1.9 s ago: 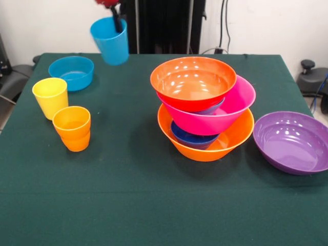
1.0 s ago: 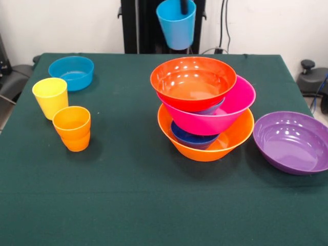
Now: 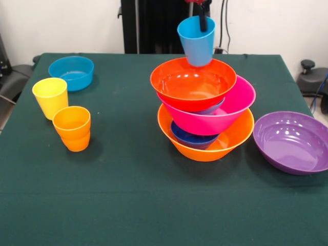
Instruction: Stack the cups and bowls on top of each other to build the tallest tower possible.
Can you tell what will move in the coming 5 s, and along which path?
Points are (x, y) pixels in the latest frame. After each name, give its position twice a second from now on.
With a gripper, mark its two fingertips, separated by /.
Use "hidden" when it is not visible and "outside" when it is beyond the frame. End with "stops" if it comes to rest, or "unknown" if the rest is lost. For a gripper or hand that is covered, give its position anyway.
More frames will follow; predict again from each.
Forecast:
light blue cup: (197, 40) (188, 52) (191, 58) (192, 66) (193, 68) (191, 68) (180, 68) (180, 64) (193, 61) (207, 62) (218, 64)
red-orange bowl: (193, 84) (193, 84) (193, 84) (193, 84) (192, 84) (191, 85) (191, 85) (192, 83) (197, 82) (205, 81) (212, 82)
large pink bowl: (206, 103) (206, 103) (206, 103) (206, 103) (205, 103) (205, 102) (204, 102) (205, 102) (208, 104) (211, 105) (214, 106)
small slate blue bowl: (201, 104) (201, 104) (201, 104) (201, 104) (200, 104) (199, 105) (199, 105) (200, 104) (205, 104) (210, 105) (213, 106)
gripper: (208, 28)/(208, 28) (200, 39)/(200, 39) (203, 45)/(203, 45) (205, 52)/(205, 52) (203, 56)/(202, 57) (201, 52)/(192, 61) (192, 46)/(182, 54) (184, 36)/(172, 41) (184, 33)/(172, 39) (186, 33)/(174, 38) (188, 32)/(176, 38)

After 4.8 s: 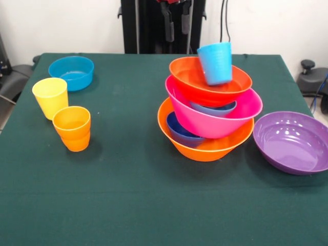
light blue cup: (216, 63) (222, 65) (227, 67) stops
red-orange bowl: (210, 81) (214, 82) (217, 83) stops
gripper: (187, 32)/(175, 38) (189, 31)/(178, 37) (191, 31)/(179, 38) (190, 30)/(178, 36) (186, 30)/(174, 37) (155, 30)/(142, 39) (113, 35)/(98, 42) (94, 54)/(77, 62) (88, 69)/(71, 77) (72, 71)/(54, 78) (69, 71)/(50, 78)

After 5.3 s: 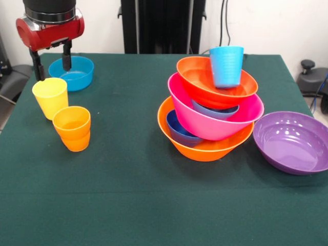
gripper: (68, 71)/(49, 78) (73, 75)/(56, 83) (84, 76)/(68, 85) (83, 74)/(69, 83) (78, 78)/(64, 86) (77, 79)/(63, 87) (77, 79)/(63, 87) (83, 84)/(69, 92) (80, 90)/(67, 98) (73, 86)/(60, 94) (63, 76)/(49, 83)

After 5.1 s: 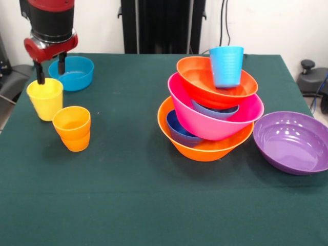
yellow cup: (46, 99) (45, 99) (45, 99) (45, 99) (45, 99) (46, 95) (48, 92) (48, 92) (45, 94) (46, 86) (56, 74)
translucent blue bowl: (71, 73) (71, 73) (71, 73) (71, 73) (71, 73) (71, 73) (72, 73) (73, 76) (72, 83) (76, 78) (85, 67)
gripper: (62, 75)/(48, 82) (64, 70)/(51, 77) (66, 70)/(52, 77) (69, 74)/(56, 81) (66, 77)/(54, 84) (64, 77)/(52, 84) (72, 81)/(60, 88) (70, 86)/(61, 91) (57, 87)/(57, 87) (58, 80)/(58, 80) (68, 69)/(68, 69)

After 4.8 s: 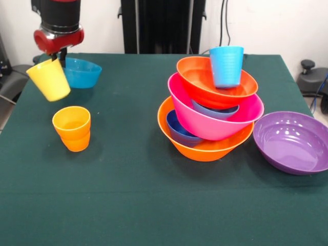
yellow cup: (50, 80) (66, 66) (78, 50) (91, 37) (111, 35) (127, 40) (140, 43) (144, 43) (153, 46) (153, 46) (151, 51)
translucent blue bowl: (79, 73) (94, 59) (109, 45) (124, 32) (143, 29) (158, 32) (171, 33) (177, 35) (190, 39) (192, 39) (191, 45)
gripper: (62, 74)/(62, 74) (79, 59)/(79, 59) (90, 44)/(90, 44) (105, 30)/(105, 30) (124, 28)/(124, 28) (142, 36)/(142, 36) (153, 34)/(153, 34) (157, 35)/(157, 35) (167, 38)/(167, 38) (167, 36)/(167, 36) (166, 44)/(166, 44)

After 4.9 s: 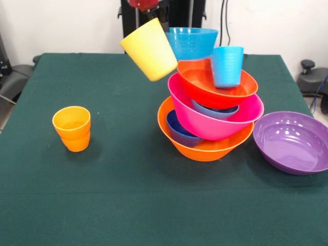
yellow cup: (150, 49) (158, 59) (153, 66) (148, 68) (139, 59) (122, 47) (127, 44) (140, 43) (161, 42) (156, 37) (146, 34)
translucent blue bowl: (190, 43) (196, 51) (190, 57) (183, 59) (175, 54) (162, 46) (166, 44) (178, 43) (199, 45) (198, 45) (189, 43)
red-orange bowl: (217, 83) (217, 83) (216, 83) (216, 84) (220, 84) (223, 85) stops
gripper: (165, 41)/(165, 41) (173, 51)/(173, 51) (171, 58)/(171, 58) (162, 61)/(162, 61) (153, 53)/(153, 53) (139, 42)/(139, 42) (141, 39)/(141, 39) (153, 38)/(153, 38) (175, 38)/(175, 38) (173, 36)/(173, 36) (163, 33)/(163, 33)

